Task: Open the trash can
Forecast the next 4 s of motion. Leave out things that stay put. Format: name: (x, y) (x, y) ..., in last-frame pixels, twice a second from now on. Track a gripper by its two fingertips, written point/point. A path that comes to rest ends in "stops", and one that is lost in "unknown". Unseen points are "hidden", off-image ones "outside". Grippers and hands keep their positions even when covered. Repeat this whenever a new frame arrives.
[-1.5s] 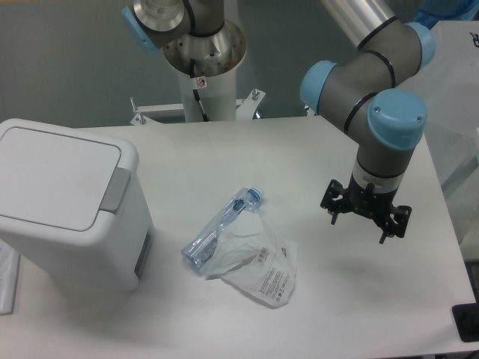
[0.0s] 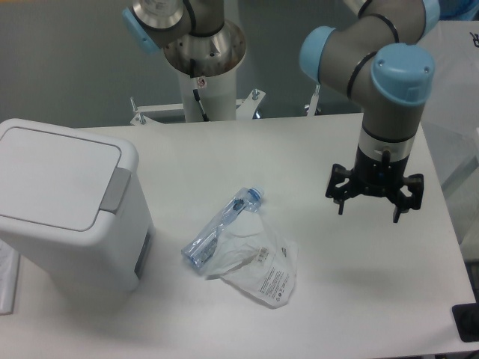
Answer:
white trash can lid: (51, 178) (51, 178) (51, 178) (51, 178) (51, 178) (51, 178) (12, 130) (5, 143) (5, 146)
gripper: (395, 216)/(345, 209) (354, 227)/(303, 222) (268, 226)/(214, 215) (194, 208)/(137, 194) (179, 217)/(125, 201) (178, 212)/(123, 196) (177, 212)/(123, 197) (177, 210)/(122, 196) (256, 207)/(200, 199)

